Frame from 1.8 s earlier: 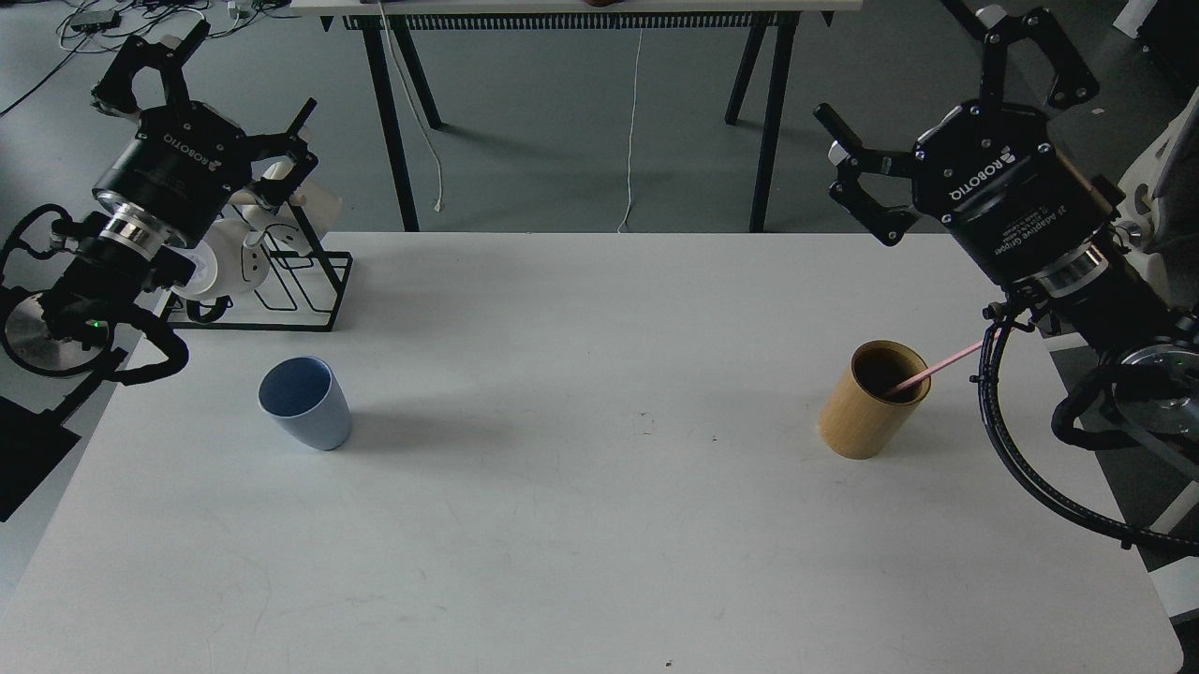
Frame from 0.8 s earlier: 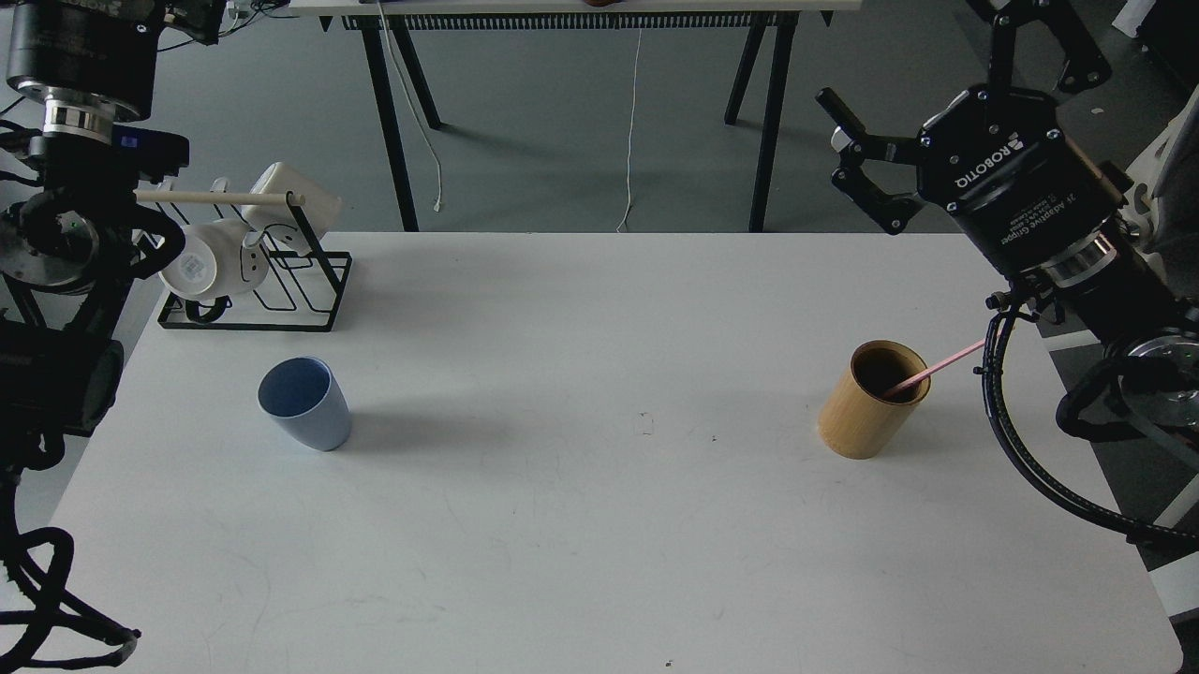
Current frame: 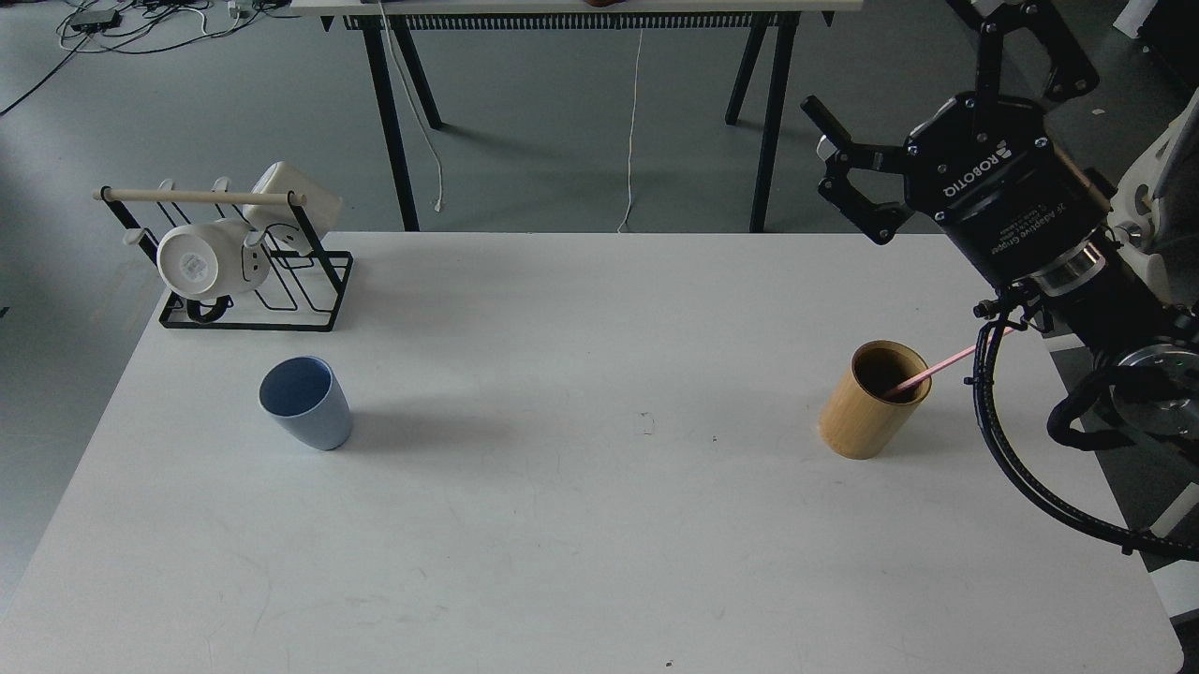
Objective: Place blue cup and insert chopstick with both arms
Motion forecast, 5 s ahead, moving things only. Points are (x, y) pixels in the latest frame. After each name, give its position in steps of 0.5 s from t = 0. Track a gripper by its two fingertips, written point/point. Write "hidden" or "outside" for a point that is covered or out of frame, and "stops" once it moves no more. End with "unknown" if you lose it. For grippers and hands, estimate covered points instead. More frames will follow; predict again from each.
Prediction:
blue cup: (305, 403) (305, 403) (305, 403) (305, 403) (305, 403) (305, 403) (305, 403) (305, 403) (304, 404) (303, 398) (361, 364)
robot's left gripper: outside outside outside (91, 68)/(35, 90) (212, 286)/(152, 290) (252, 338)/(190, 330) (279, 358)/(217, 352) (296, 382)/(237, 378) (285, 387)/(257, 384) (269, 374)/(265, 373) (299, 360)/(297, 359)
robot's right gripper: outside/(809, 93) outside/(808, 76) outside/(810, 74) outside/(812, 77) (1003, 22)/(897, 125) (1024, 24)/(919, 127) (1019, 46)/(918, 146) (1017, 60)/(918, 157) (1014, 75)/(917, 171) (1012, 86)/(916, 179) (1010, 89)/(915, 183)

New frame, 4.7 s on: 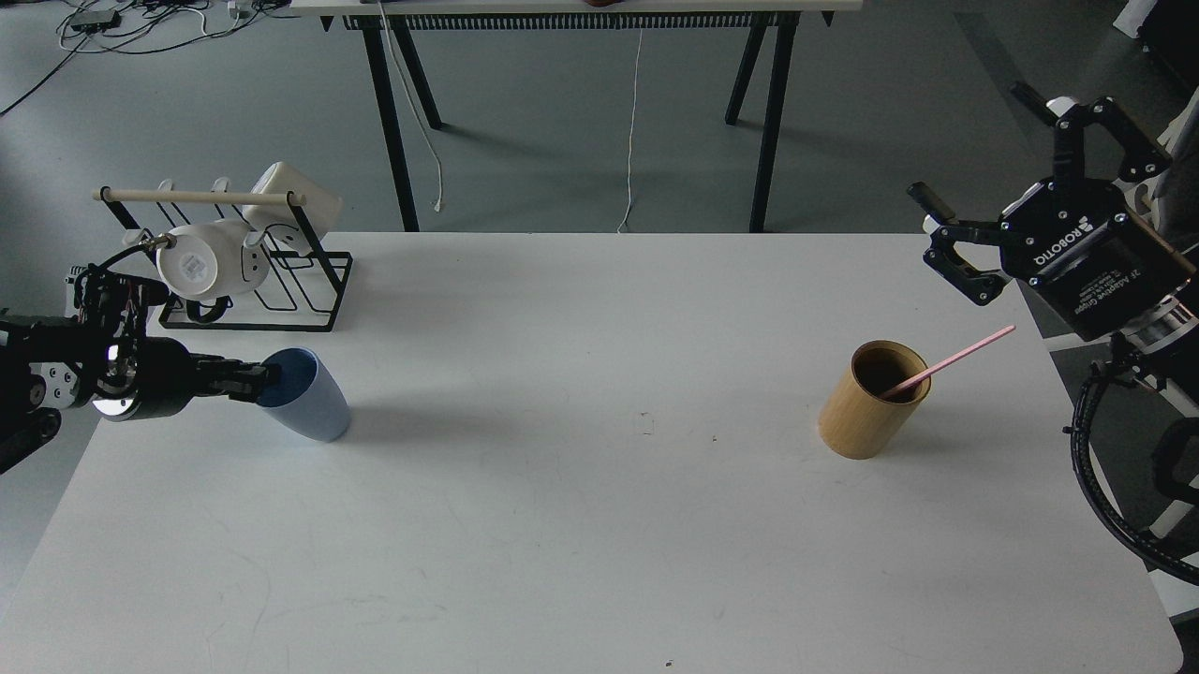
blue cup: (303, 393) (416, 350) (586, 363) (609, 391) stops
robot's left gripper: (268, 373)/(267, 373) (377, 319)/(375, 319) (573, 334)/(571, 332) (595, 360)/(592, 357) (592, 361)/(587, 355) (592, 362)/(575, 344) (592, 302)/(551, 295) (569, 85)/(565, 144) outside/(466, 35) outside/(462, 61) (427, 3)/(463, 80)
robot's right gripper: (1011, 87)/(915, 180) (1051, 58)/(946, 152) (1173, 11)/(1044, 98) (1173, 25)/(1046, 110) (1173, 24)/(1045, 109) (1172, 25)/(1044, 110) outside/(1070, 70) outside/(1090, 54) outside/(1146, 34) (1110, 87)/(1152, 103) (1088, 250)/(1152, 243)

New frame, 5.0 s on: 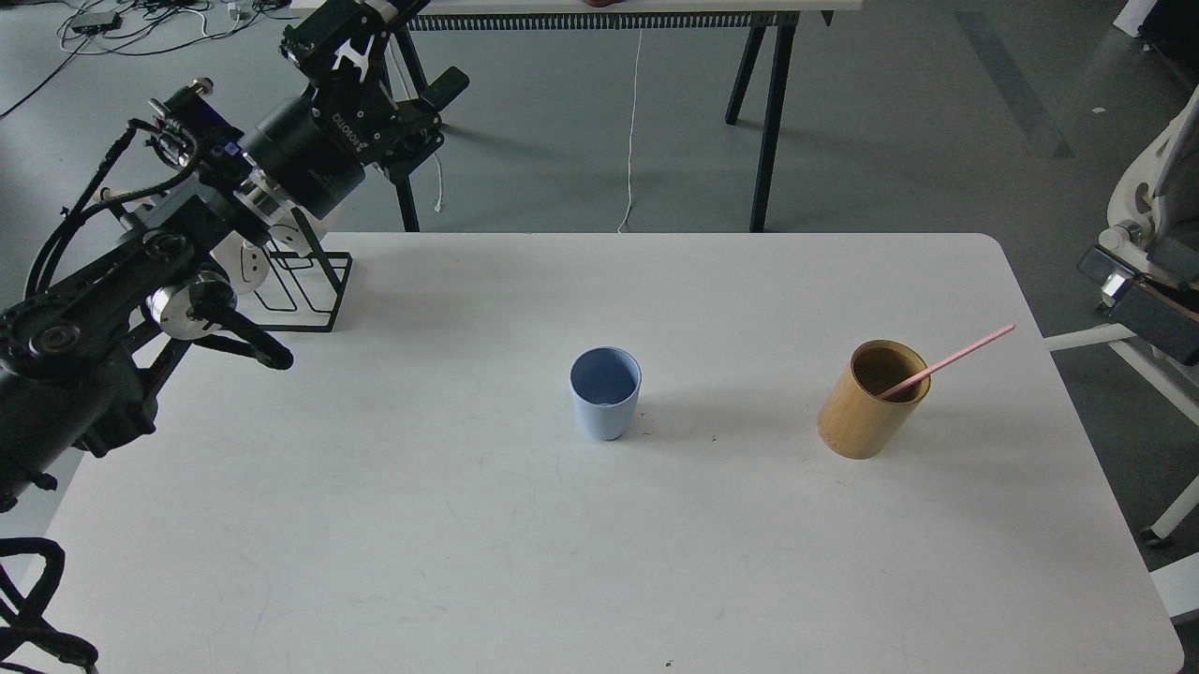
robot's left gripper: (428, 4)/(463, 81) (435, 21)/(469, 97) (433, 23)/(468, 99) (443, 28)/(477, 104) (448, 31)/(481, 106) stops
robot's right gripper: (1087, 255)/(1151, 248) (1103, 284)/(1171, 281) (1041, 302)/(1099, 304) (1051, 290)/(1109, 292) (1067, 261)/(1125, 268) (1065, 264)/(1123, 271) (1043, 277)/(1098, 285) (1029, 282)/(1082, 291) (994, 306)/(1044, 317) (942, 330)/(978, 339) (947, 328)/(966, 333)

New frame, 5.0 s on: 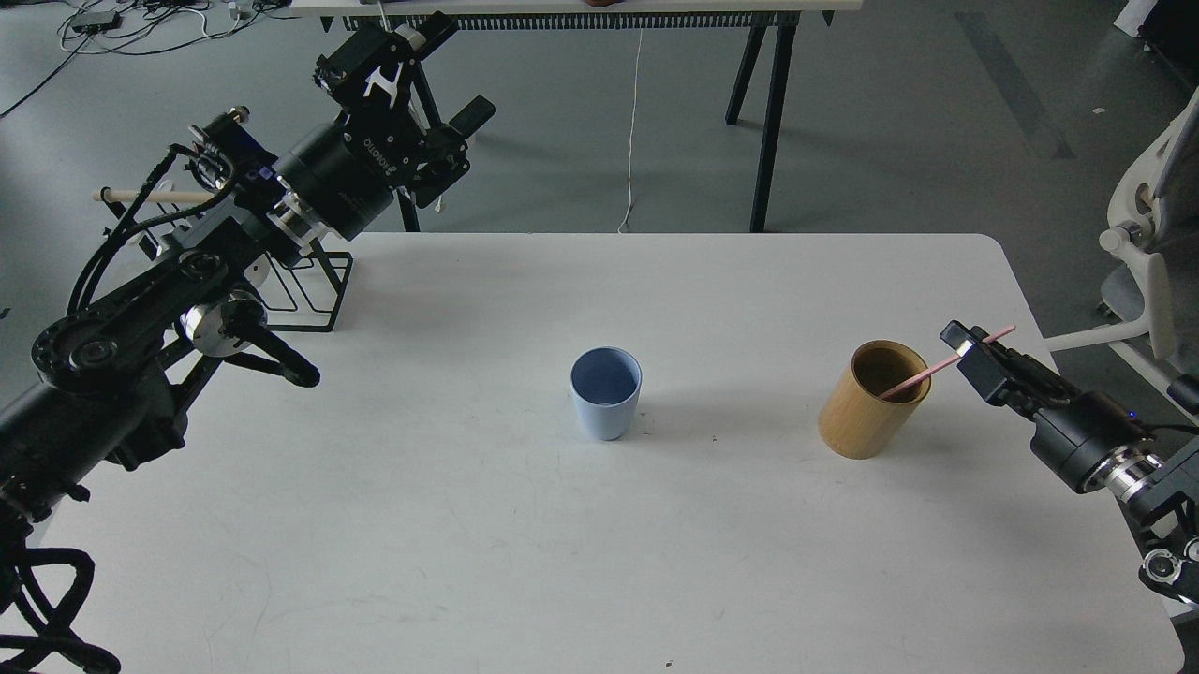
pink chopstick: (929, 371) (929, 373) (929, 376) (931, 376) (968, 341) (1019, 246) (885, 221) (719, 267) (661, 285) (658, 315) (645, 357)
robot's left gripper: (455, 33)/(489, 109) (455, 35)/(489, 111) (453, 32)/(487, 108) (454, 33)/(489, 110) (457, 35)/(491, 111) (458, 35)/(493, 111) (455, 43)/(489, 118) (454, 52)/(487, 126) (452, 56)/(485, 129) stops
robot's right gripper: (947, 328)/(965, 333) (946, 333)/(966, 338) (951, 341)/(959, 343) (953, 342)/(954, 342) (996, 298)/(997, 298) (1070, 206)/(1071, 206) (874, 154)/(875, 154) (695, 224)/(695, 224) (686, 231)/(687, 231) (686, 253)/(687, 252) (653, 297)/(669, 290)

